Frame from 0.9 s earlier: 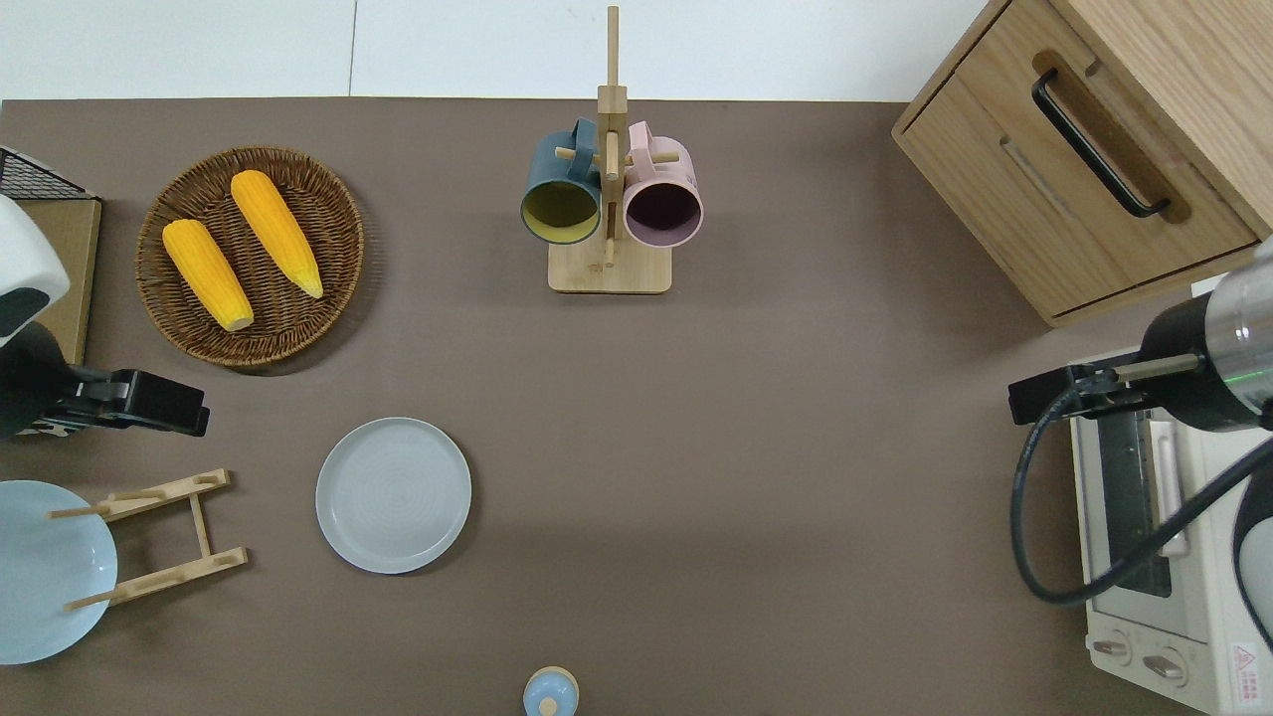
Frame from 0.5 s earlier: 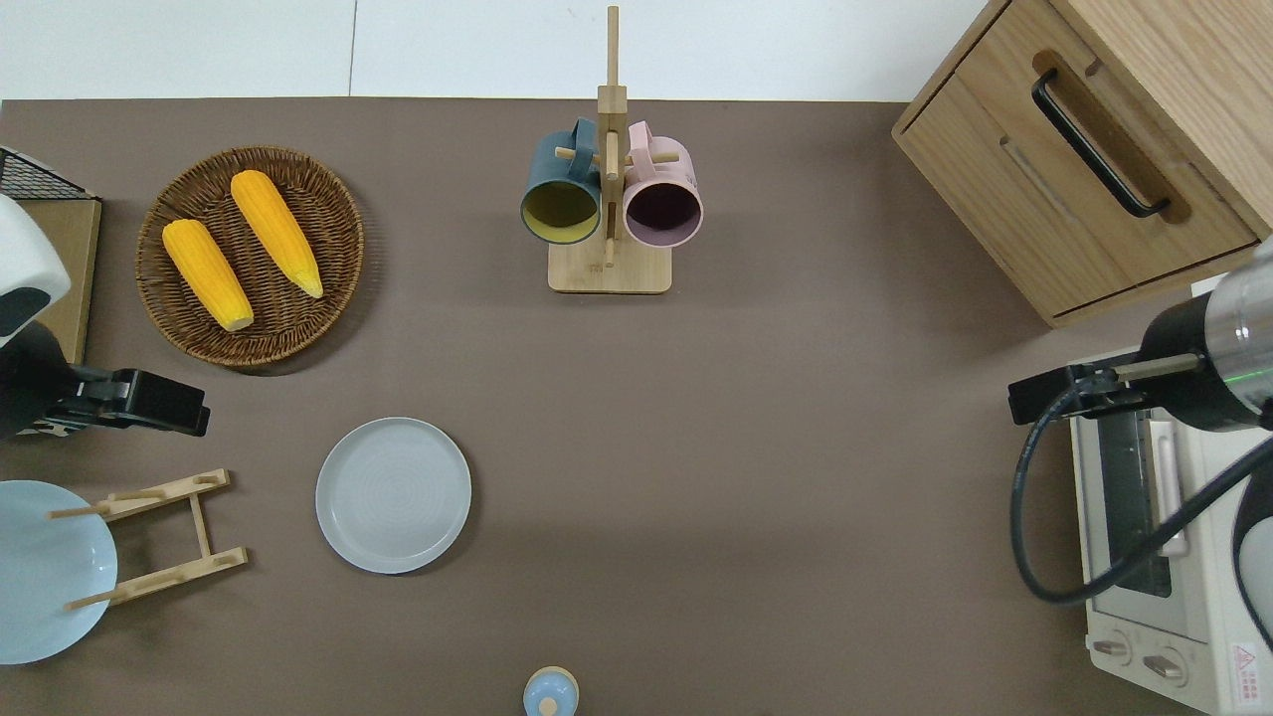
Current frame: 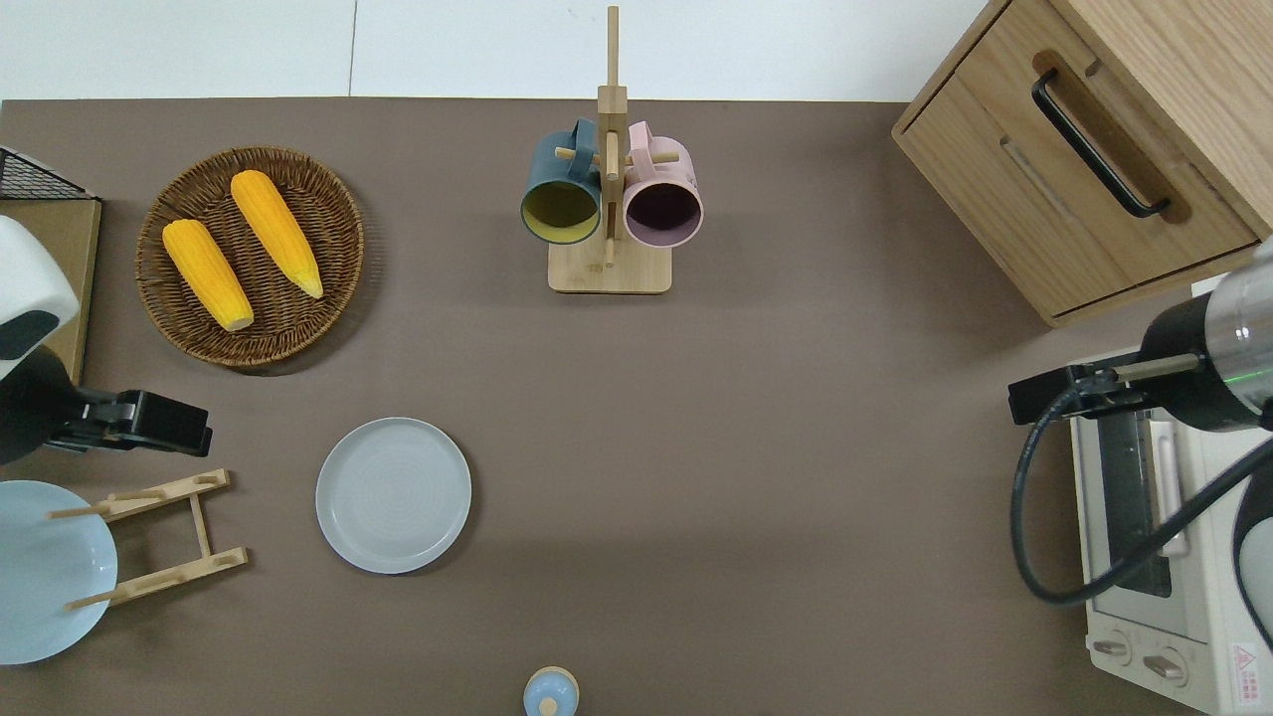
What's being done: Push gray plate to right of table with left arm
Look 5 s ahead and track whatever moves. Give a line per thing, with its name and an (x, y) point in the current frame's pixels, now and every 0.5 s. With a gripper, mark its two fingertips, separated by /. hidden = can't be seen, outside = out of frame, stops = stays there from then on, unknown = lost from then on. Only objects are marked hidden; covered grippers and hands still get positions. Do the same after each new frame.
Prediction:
gray plate: (394, 495) (394, 495) (394, 495) (394, 495) (394, 495) (394, 495) (394, 495) (405, 495) (438, 494) (514, 489) (620, 490)
robot's left gripper: (204, 447)/(91, 443) (256, 519)/(155, 518) (304, 522)/(219, 523) (327, 510)/(251, 510) (347, 500)/(278, 500) (349, 501)/(286, 501) (339, 501)/(321, 501) (332, 499)/(329, 499) (354, 497)/(352, 497) (444, 494)/(442, 494) (555, 502)/(553, 503)

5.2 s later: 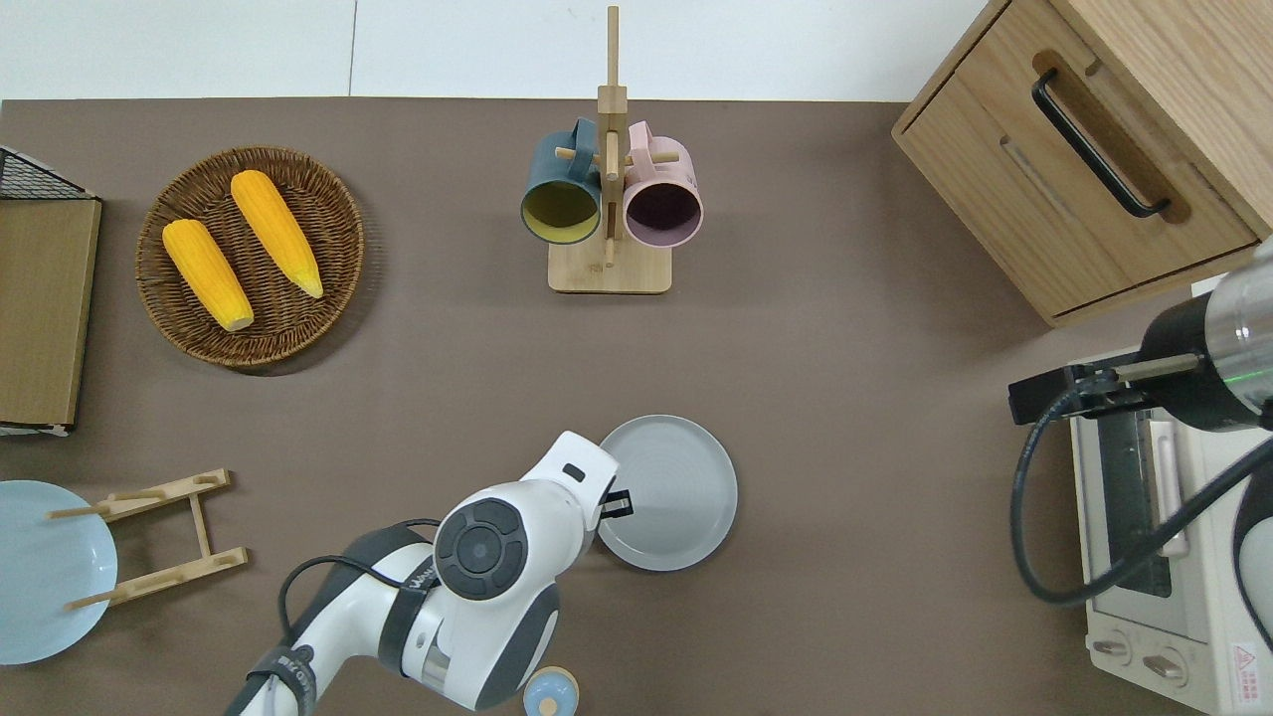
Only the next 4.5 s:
gray plate: (662, 491) (742, 497) (767, 493) (788, 489) (806, 485) stops
robot's left gripper: (596, 506)/(594, 507) (674, 516)/(672, 517) (729, 509)/(726, 510) (747, 496)/(723, 504) (712, 468)/(639, 485) (594, 444)/(514, 455) (419, 431)/(330, 432) (325, 411)/(232, 411) (284, 398)/(184, 398) (265, 397)/(161, 397)

